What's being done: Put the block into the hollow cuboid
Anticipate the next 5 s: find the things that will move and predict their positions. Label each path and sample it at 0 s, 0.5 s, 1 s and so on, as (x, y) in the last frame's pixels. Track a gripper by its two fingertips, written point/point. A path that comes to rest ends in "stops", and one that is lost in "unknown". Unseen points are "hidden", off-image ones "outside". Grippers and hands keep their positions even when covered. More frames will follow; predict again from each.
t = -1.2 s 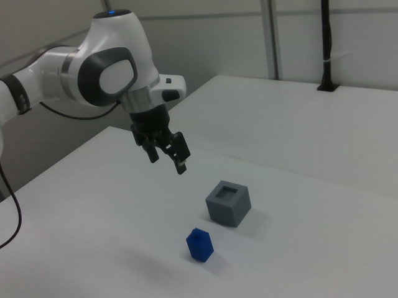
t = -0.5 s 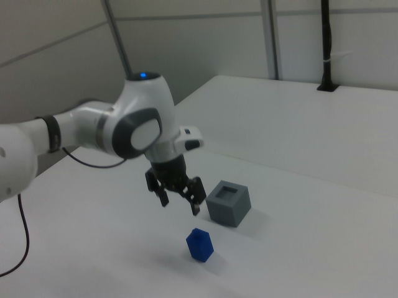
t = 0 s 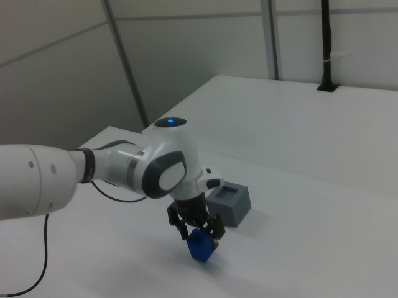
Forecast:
blue block: (200, 245) (199, 228) (198, 211) (203, 200) (214, 192) (224, 184) (227, 183) (225, 187) (223, 191) stops
gripper: (215, 247)/(188, 239) (212, 248)/(189, 241) (209, 226)/(195, 223) (205, 185)/(191, 180) (223, 178)/(210, 172) (234, 179)/(220, 174) (233, 181)/(219, 177) (229, 185)/(216, 181) (228, 192)/(210, 188) (221, 187)/(196, 179) (203, 181)/(177, 172)

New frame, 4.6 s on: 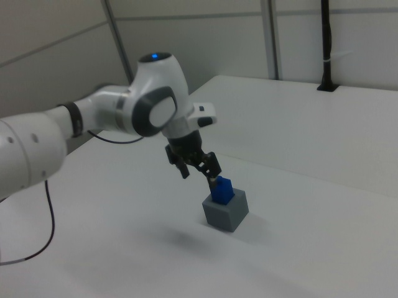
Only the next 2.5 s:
gripper: (215, 187)/(190, 178) (203, 181)/(177, 172) (194, 169)/(168, 161) (194, 172)/(169, 163) (196, 174)/(171, 165) (196, 174)/(171, 165)

